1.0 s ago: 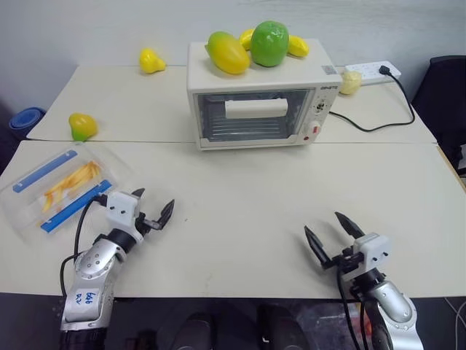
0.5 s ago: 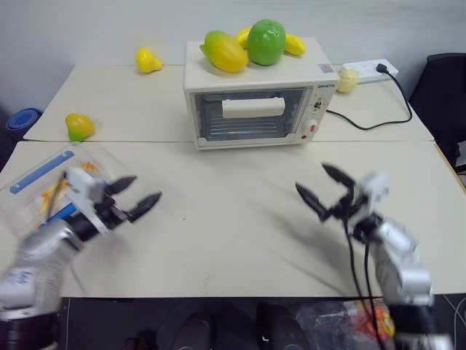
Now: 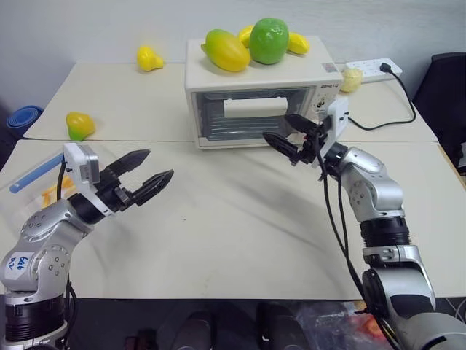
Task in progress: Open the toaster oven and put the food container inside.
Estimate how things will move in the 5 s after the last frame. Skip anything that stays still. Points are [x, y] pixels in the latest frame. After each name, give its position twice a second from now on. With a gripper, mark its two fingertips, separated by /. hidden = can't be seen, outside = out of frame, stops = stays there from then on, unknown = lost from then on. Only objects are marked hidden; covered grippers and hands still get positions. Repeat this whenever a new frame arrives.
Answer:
glass toaster oven door with white handle: [252, 116] [246, 121] [244, 150] [254, 168] [250, 173] [250, 173] [249, 173] [244, 174] [248, 173] [248, 173] [252, 173]
clear food container with blue clips: [63, 190] [56, 192] [54, 195] [63, 190] [63, 190] [63, 190] [61, 191] [53, 195] [111, 171] [231, 155] [249, 157]
left gripper: [150, 151]/[173, 171] [150, 144]/[174, 163] [181, 116]/[186, 120] [206, 158]/[209, 161] [183, 188]/[187, 191] [28, 241]/[66, 230] outside [21, 214]/[23, 218] [78, 176]/[79, 180] [190, 151]/[191, 155] [213, 136]/[215, 139]
right gripper: [262, 133]/[284, 116] [253, 141]/[275, 117] [249, 187]/[268, 158] [282, 225]/[298, 199] [297, 215]/[318, 189] [248, 212]/[263, 174] [244, 211]/[257, 172] [248, 200]/[265, 163] [262, 205]/[280, 171] [280, 210]/[301, 179] [282, 206]/[307, 177]

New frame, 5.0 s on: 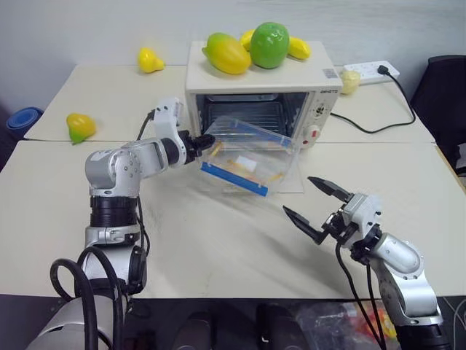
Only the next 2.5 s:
clear food container with blue clips: [249, 157] [253, 157] [253, 149] [243, 121] [239, 117] [239, 117]
left gripper: [213, 136]/[215, 139] [184, 176]/[186, 179] [226, 171]/[229, 174] [221, 145]/[223, 148] [191, 156]/[196, 164] [159, 177]/[171, 207]
right gripper: [282, 206]/[307, 177] [269, 223]/[274, 212] [271, 179]/[273, 176] [265, 148]/[268, 145] [274, 161]/[276, 158] [300, 195]/[302, 192]

